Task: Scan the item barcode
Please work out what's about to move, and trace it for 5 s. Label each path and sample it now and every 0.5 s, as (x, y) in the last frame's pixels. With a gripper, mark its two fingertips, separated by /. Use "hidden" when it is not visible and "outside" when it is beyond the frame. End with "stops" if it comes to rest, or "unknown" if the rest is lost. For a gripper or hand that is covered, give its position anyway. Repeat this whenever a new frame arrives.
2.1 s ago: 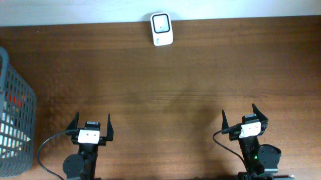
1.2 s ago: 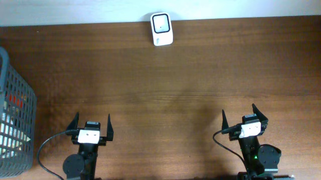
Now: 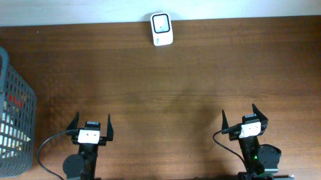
robot's left gripper: (79, 113)/(107, 115) (79, 113)/(107, 115) (79, 113)/(107, 115) (74, 110)/(104, 113) (71, 103)/(102, 106) (72, 77)/(102, 82) (3, 72)/(31, 54) outside outside (1, 124)/(2, 123) outside

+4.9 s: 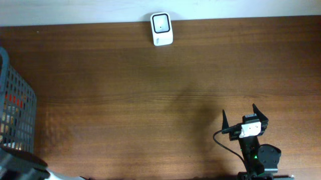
white and yellow snack bag: hidden (55, 54) (125, 87) (152, 92) (173, 96) stops
orange spaghetti pack: hidden hidden hidden hidden hidden hidden hidden hidden hidden (21, 54) (130, 95)
robot's left gripper: outside (58, 46)/(58, 46) (138, 89)/(138, 89) (158, 95)/(179, 89) outside/(6, 61) outside outside/(7, 120) outside/(5, 123) outside (3, 44)/(10, 44) (131, 96)/(135, 95)

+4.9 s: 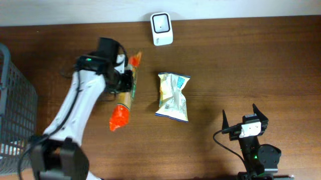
orange spaghetti pack: (126, 91) (146, 107) stops
teal soft packet: hidden hidden hidden hidden hidden hidden hidden hidden (40, 59) (74, 78) (109, 97)
robot's left gripper: (127, 87)/(131, 86) (131, 100)/(154, 96) outside outside outside outside outside outside (71, 83)/(73, 83) (110, 114)/(122, 112) (34, 71)/(60, 59)

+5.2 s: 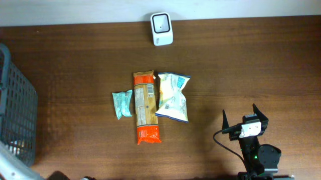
small green tissue pack: hidden hidden hidden hidden (106, 82) (136, 90) (156, 96) stops
robot's left gripper: outside outside outside outside (44, 64)/(44, 64) (153, 102)/(153, 102) (36, 66)/(68, 54) outside outside/(3, 145) outside (47, 45)/(49, 44)

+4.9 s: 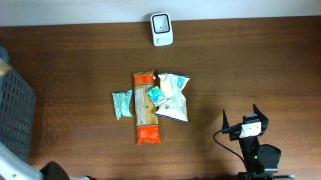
white and yellow snack bag: (173, 96) (173, 96) (186, 97) (187, 97) (187, 97) (187, 97) (188, 98) (197, 98) (210, 99) (207, 101) (210, 71)
orange spaghetti pack: (146, 107) (146, 107) (161, 107) stops
teal soft packet: (122, 104) (122, 104) (144, 102) stops
small green tissue pack: (156, 96) (156, 96) (171, 94) (171, 94) (171, 94) (171, 94) (171, 96) (175, 95) (181, 93) (182, 91) (183, 89)
white tube with gold cap: (1, 69) (111, 103) (127, 107) stops
robot's left gripper: outside (110, 102)/(112, 102) (119, 107)/(138, 105) (40, 59)/(73, 58) (37, 60)/(72, 62) stops
robot's right gripper: (224, 110)/(252, 105) (225, 110)/(252, 105) (225, 110)/(252, 105) (224, 110)/(252, 105) (221, 108)/(249, 98) (196, 92)/(207, 92) (188, 108)/(196, 107) (213, 101)/(215, 102) (219, 79)/(237, 74) (213, 95)/(215, 94) (223, 61)/(223, 61)

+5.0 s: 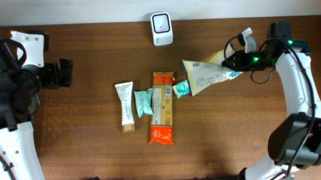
white and yellow snack bag: (210, 71) (182, 25) (171, 6) (171, 5) (171, 2) hidden hidden hidden (270, 101) stops
robot's right gripper: (223, 61)/(223, 61) (204, 28)/(204, 28) (172, 7)/(172, 7) (169, 5)/(169, 5) outside (196, 21)/(197, 21) (279, 87)/(279, 87) (213, 61)/(225, 61) (184, 81)/(188, 80) (179, 82)/(186, 76) (199, 82)/(202, 82)

